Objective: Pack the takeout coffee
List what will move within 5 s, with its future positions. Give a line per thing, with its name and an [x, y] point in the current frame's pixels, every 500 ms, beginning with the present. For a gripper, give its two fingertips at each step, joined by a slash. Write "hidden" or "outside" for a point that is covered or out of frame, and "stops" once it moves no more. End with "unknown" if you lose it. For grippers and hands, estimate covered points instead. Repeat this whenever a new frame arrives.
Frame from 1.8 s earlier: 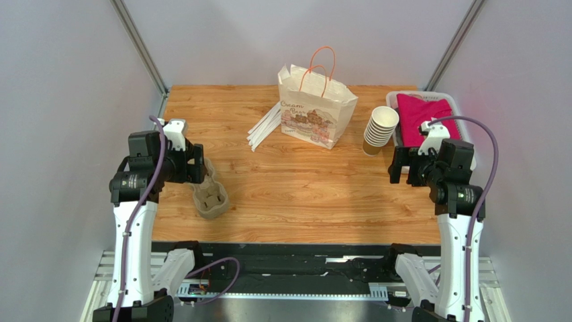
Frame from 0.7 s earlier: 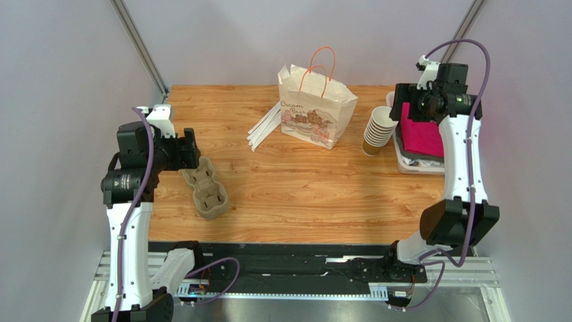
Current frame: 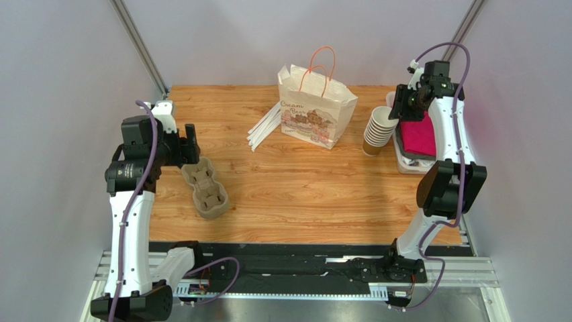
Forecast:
brown paper cup: [382, 122] [382, 122] [387, 114] [380, 114] [345, 151] [308, 187] [299, 186] stops
robot's left gripper: [170, 150]/[199, 149] [170, 149]/[199, 147] [172, 149]/[200, 147] [177, 144]/[204, 141] [178, 141]/[203, 138] [170, 152]/[193, 147] [168, 157]/[192, 152] [170, 153]/[189, 150] [169, 147]/[182, 148] [177, 148]/[188, 150] [183, 151]/[185, 151]
robot's right gripper: [391, 118]/[402, 119] [398, 118]/[398, 118] [403, 113]/[403, 113] [414, 90]/[414, 90] [354, 149]/[354, 149] [314, 173]/[314, 173] [307, 176]/[307, 176] [299, 174]/[312, 166] [294, 161]/[310, 147] [295, 153]/[312, 139] [297, 147]/[314, 134]

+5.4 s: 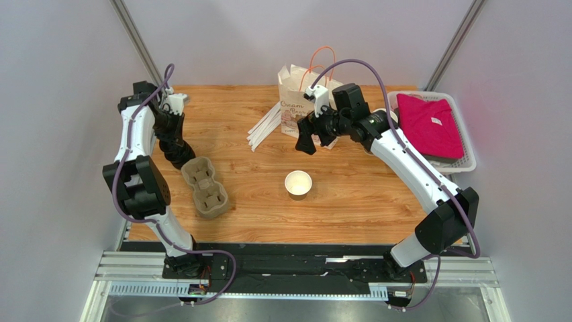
black cup lid: [172, 143] [220, 120] [257, 107] [266, 101] [269, 103] [269, 103] [269, 103] [269, 102] [271, 102] [278, 109] [286, 133]
robot's left gripper: [181, 144]/[183, 144] [231, 112]/[231, 112] [257, 114]/[257, 115] [264, 111]/[263, 111] [265, 113]/[265, 113] [265, 113]/[265, 113] [265, 113]/[265, 114] [265, 112]/[265, 113] [266, 113]/[265, 115] [257, 111]/[254, 124] [227, 129]/[242, 127]
robot's right gripper: [297, 147]/[314, 133] [296, 139]/[313, 124] [305, 113]/[319, 97] [288, 102]/[294, 96] [284, 100]/[286, 95] [282, 99]/[283, 96] [281, 99]/[281, 97] [280, 98]/[280, 97] [280, 99]/[280, 99] [291, 102]/[291, 102] [308, 141]/[308, 141]

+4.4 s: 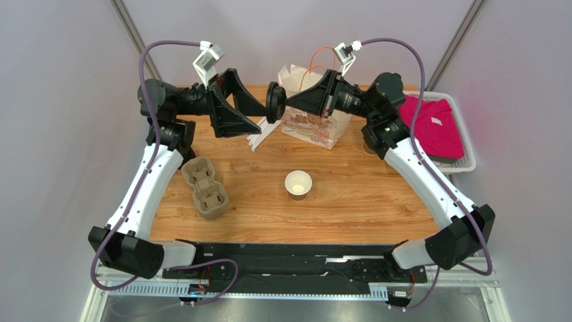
black cup lid: [276, 103] [284, 127] [292, 152] [300, 176] [298, 178] [297, 180] stops
robot's left gripper: [268, 112]/[260, 128] [229, 119]/[242, 121] [233, 154]/[247, 145] [234, 158]/[248, 148] [233, 158]/[248, 148] [234, 158]/[249, 148] [234, 158]/[249, 148] [235, 158]/[249, 148] [236, 157]/[250, 148] [256, 149]/[264, 153] [292, 176]/[295, 174]
robot's right gripper: [287, 99]/[287, 99] [306, 126]/[306, 126] [308, 167]/[308, 167] [308, 169]/[308, 169] [304, 168]/[304, 168] [303, 170]/[303, 170] [304, 171]/[304, 171] [304, 173]/[305, 172] [299, 171]/[307, 161] [313, 159]/[322, 154] [299, 176]/[301, 177]

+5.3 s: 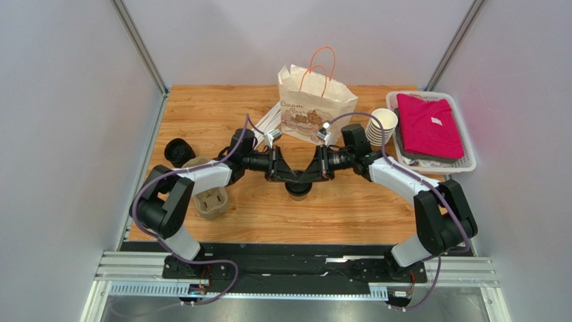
robot's left gripper: [299, 181]/[299, 180] [299, 183]/[299, 183] [298, 182]/[298, 182] [297, 183]/[297, 183] [296, 183]/[296, 183] [296, 180]/[296, 180] [292, 173]/[292, 173] [277, 183]/[278, 183] [283, 184]/[284, 183] [289, 174]/[289, 174] [285, 172]/[288, 170]
robot's right gripper: [298, 180]/[299, 180] [300, 184]/[300, 184] [301, 184]/[301, 184] [301, 183]/[301, 183] [301, 183]/[301, 183] [301, 183]/[301, 183] [301, 179]/[302, 179] [311, 173]/[312, 173] [310, 176]/[311, 176] [308, 186]/[310, 187] [307, 190]/[310, 190]

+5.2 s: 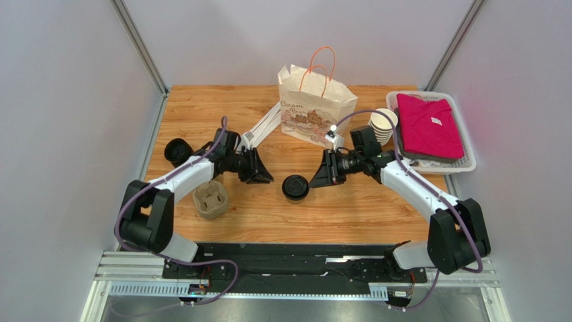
brown paper cup: [296, 189] [296, 189] [309, 176] stops
black cup lid: [296, 186] [296, 186] [309, 172] stops
robot's left gripper: [270, 181]/[273, 179] [285, 203]/[286, 202] [292, 177]/[294, 176] [301, 160]/[303, 159] [308, 168]/[310, 167] [307, 168]/[307, 168] [307, 167]/[307, 167] [306, 165]/[306, 165] [308, 162]/[308, 162] [306, 169]/[306, 169] [305, 170]/[305, 170]
robot's right gripper: [309, 185]/[311, 186] [310, 182]/[313, 181] [313, 179]/[317, 179] [310, 169]/[313, 170] stops

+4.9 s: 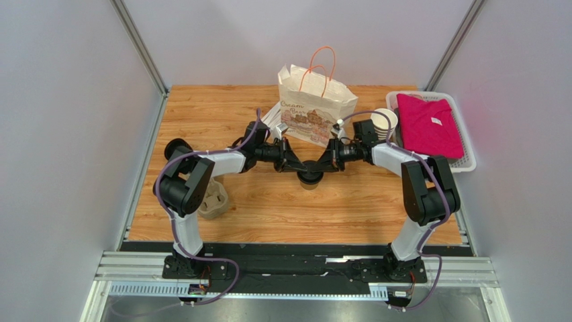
robot's left gripper: [305, 170]/[305, 170] [306, 167]/[306, 167] [292, 158]/[296, 156] [289, 173]/[293, 170] [293, 173]/[297, 171] [295, 170]/[299, 168] stops
robot's right gripper: [312, 169]/[312, 169] [308, 170]/[309, 170] [318, 160]/[320, 161] [322, 169]/[324, 170] [322, 170]/[324, 171] [321, 170]/[323, 171] [321, 170]/[322, 171] [321, 171]/[321, 171] [321, 171]/[321, 171] [320, 171]/[320, 171] [321, 173]/[324, 174]

